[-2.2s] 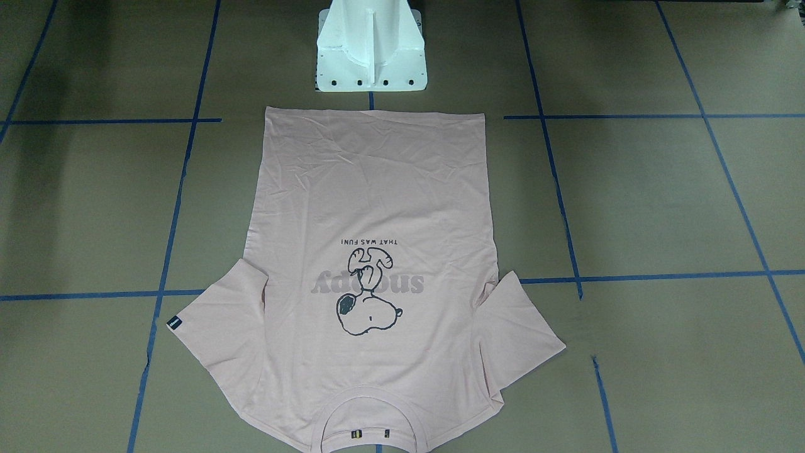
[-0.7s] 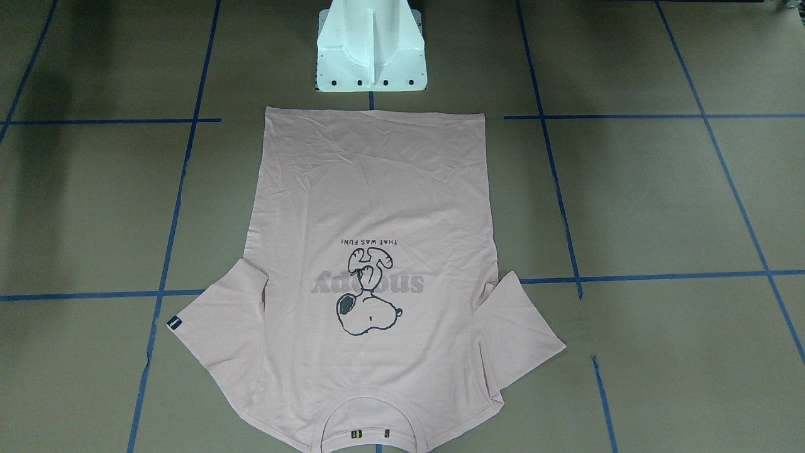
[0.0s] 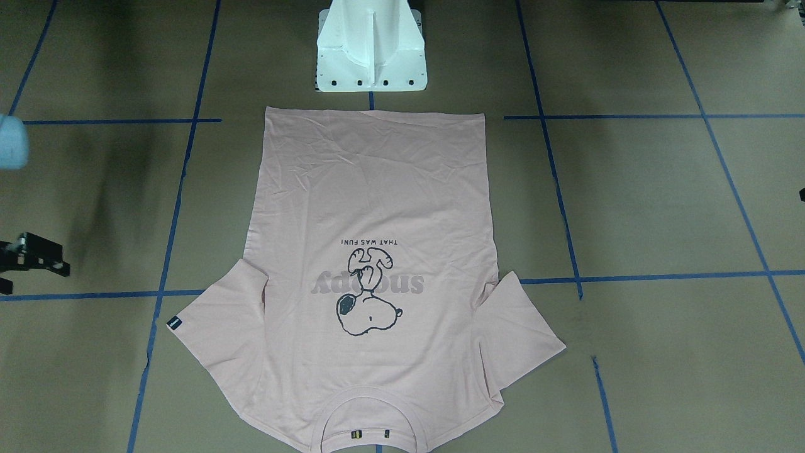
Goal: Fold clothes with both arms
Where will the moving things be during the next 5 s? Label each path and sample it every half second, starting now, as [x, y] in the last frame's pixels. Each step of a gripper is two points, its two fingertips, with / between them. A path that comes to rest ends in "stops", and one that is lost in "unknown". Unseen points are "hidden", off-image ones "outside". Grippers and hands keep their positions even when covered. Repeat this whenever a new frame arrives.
robot's left gripper: outside/[804, 198] outside/[785, 204] outside/[781, 205] outside/[781, 205] outside/[780, 204] outside/[774, 200] outside/[771, 196] outside/[769, 196] [739, 240]/[691, 223] [634, 310]/[586, 298] [583, 351]/[540, 343]
robot's right gripper: [66, 275]/[12, 292] [171, 324]/[124, 326] [181, 331]/[149, 325] [181, 333]/[155, 326] [179, 330]/[165, 327] [185, 330]/[184, 330] [243, 338]/[243, 338] [272, 353]/[270, 352] [306, 349]/[266, 341] [280, 313]/[235, 308] [260, 275]/[217, 273]

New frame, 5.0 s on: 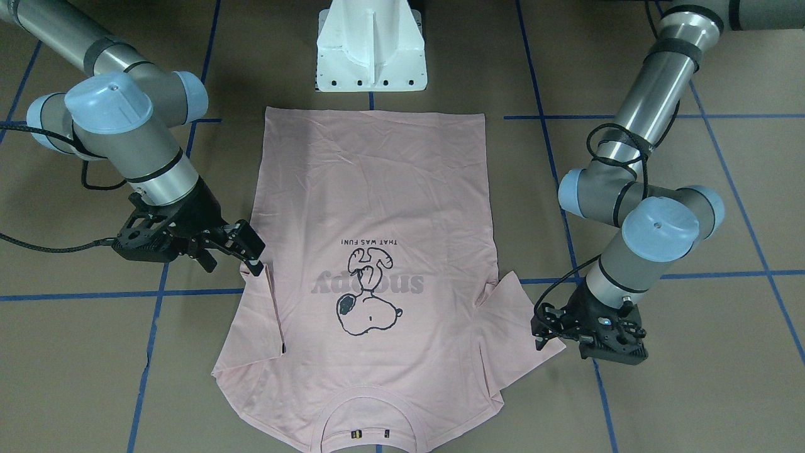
robot's left gripper: [581, 353]/[539, 345] [571, 357]/[538, 350] [566, 355]/[545, 351] [543, 352]/[542, 352] [488, 345]/[488, 345] [469, 360]/[469, 360] [470, 358]/[455, 356] [508, 316]/[464, 307] [520, 263]/[482, 253] [518, 245]/[480, 234] [516, 243]/[479, 231]
robot's right gripper: [260, 274]/[216, 272] [259, 270]/[215, 268] [264, 268]/[221, 266] [264, 267]/[222, 265] [265, 268]/[223, 265] [268, 268]/[224, 265] [269, 267]/[226, 265] [302, 242]/[262, 238] [338, 170]/[302, 163] [306, 133]/[279, 121] [291, 122]/[274, 113]

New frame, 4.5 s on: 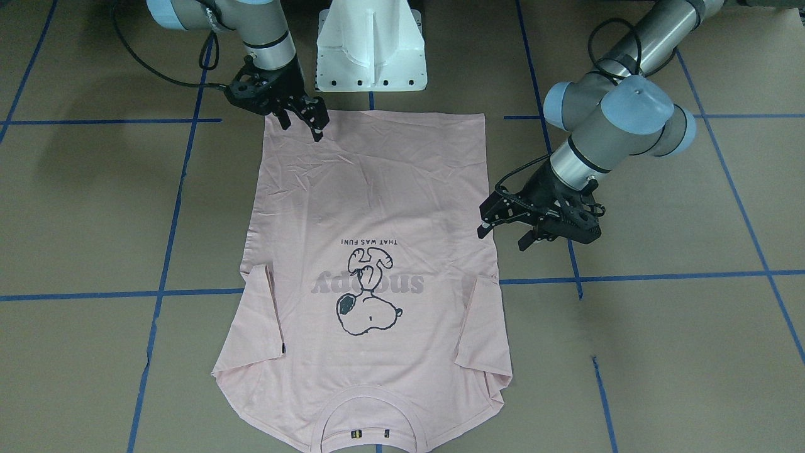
robot's left gripper: [518, 245]/[480, 234] [516, 243]/[479, 231] [515, 243]/[478, 231] [515, 243]/[478, 231] [514, 242]/[477, 229] [515, 241]/[477, 228] [514, 234]/[477, 222] [518, 176]/[485, 168] [498, 134]/[467, 134] [487, 115]/[460, 119] [483, 112]/[463, 115]
robot's right gripper: [306, 133]/[279, 121] [291, 122]/[274, 113] [280, 119]/[263, 108] [278, 116]/[261, 105] [278, 116]/[261, 106] [272, 111]/[272, 111] [273, 109]/[273, 109] stops

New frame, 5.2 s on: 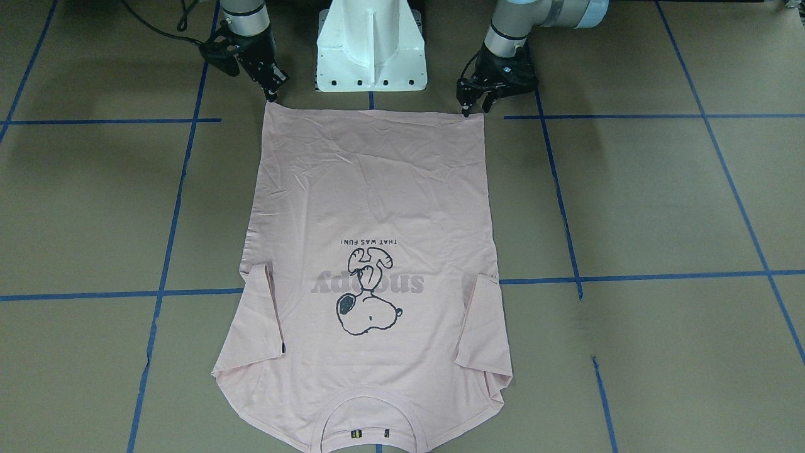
pink Snoopy T-shirt: [370, 286] [370, 286] [370, 286] [368, 275] [366, 263] [366, 273] [367, 297] [369, 305] [370, 312] stops
robot's left gripper: [484, 112]/[464, 116] [483, 113]/[468, 116] [474, 113]/[473, 113] [469, 89]/[469, 89] [460, 72]/[460, 72] [456, 132]/[456, 132] [493, 241]/[492, 241] [519, 313]/[519, 313] [514, 346]/[514, 346] [510, 360]/[510, 360] [511, 361]/[510, 361]
robot's right gripper: [273, 103]/[273, 103] [273, 104]/[273, 104] [272, 104]/[272, 104] [262, 92]/[262, 92] [252, 84]/[252, 84] [252, 139]/[252, 139] [238, 239]/[238, 239] [222, 307]/[222, 307] [225, 348]/[224, 348] [221, 371]/[220, 371] [222, 375]/[222, 375]

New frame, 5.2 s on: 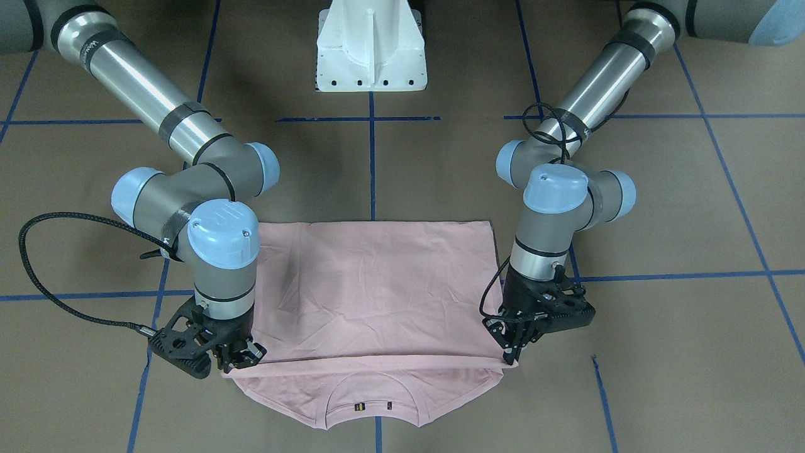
pink Snoopy T-shirt: [370, 318] [370, 318] [370, 318] [370, 318] [370, 318] [370, 318] [366, 313] [350, 291] [333, 252] [316, 212] [300, 171]
robot's left gripper: [510, 362]/[510, 362] [535, 363]/[513, 366] [574, 332]/[536, 335] [581, 320]/[545, 321] [584, 318]/[548, 320] [584, 318]/[548, 320] [585, 318]/[549, 320] [584, 318]/[548, 319] [564, 305]/[527, 302] [512, 250]/[477, 245] [466, 183]/[431, 183]
robot's right gripper: [230, 373]/[225, 370] [253, 364]/[217, 348] [258, 281]/[216, 266] [267, 240]/[234, 224] [264, 238]/[237, 222] [263, 236]/[242, 222] [254, 231]/[252, 230] [243, 195]/[242, 195] [252, 89]/[251, 89] [266, 41]/[259, 38] [255, 84]/[230, 70]

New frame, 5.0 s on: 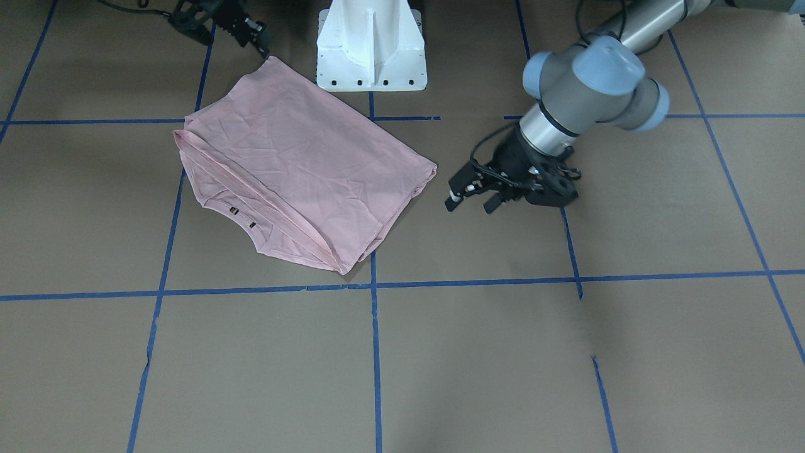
pink Snoopy T-shirt: [298, 167] [298, 167] [298, 167] [298, 167] [304, 172] [310, 176] [316, 180] [351, 223] [384, 263] stops
robot's left gripper: [463, 178]/[428, 179] [443, 154]/[412, 159] [441, 155]/[413, 160] [439, 159]/[415, 164] [439, 163]/[419, 167] [428, 167]/[428, 167] [446, 192]/[445, 193] [471, 283]/[470, 284] [501, 350]/[485, 354] [516, 315]/[485, 319] [514, 310]/[483, 314]
robot's right gripper: [252, 89]/[226, 74] [236, 122]/[208, 106] [235, 129]/[208, 112] [236, 132]/[208, 115] [237, 131]/[209, 115] [239, 131]/[211, 114] [239, 132]/[211, 115] [235, 135]/[207, 118] [256, 139]/[228, 123] [315, 151]/[288, 136] [337, 155]/[311, 140]

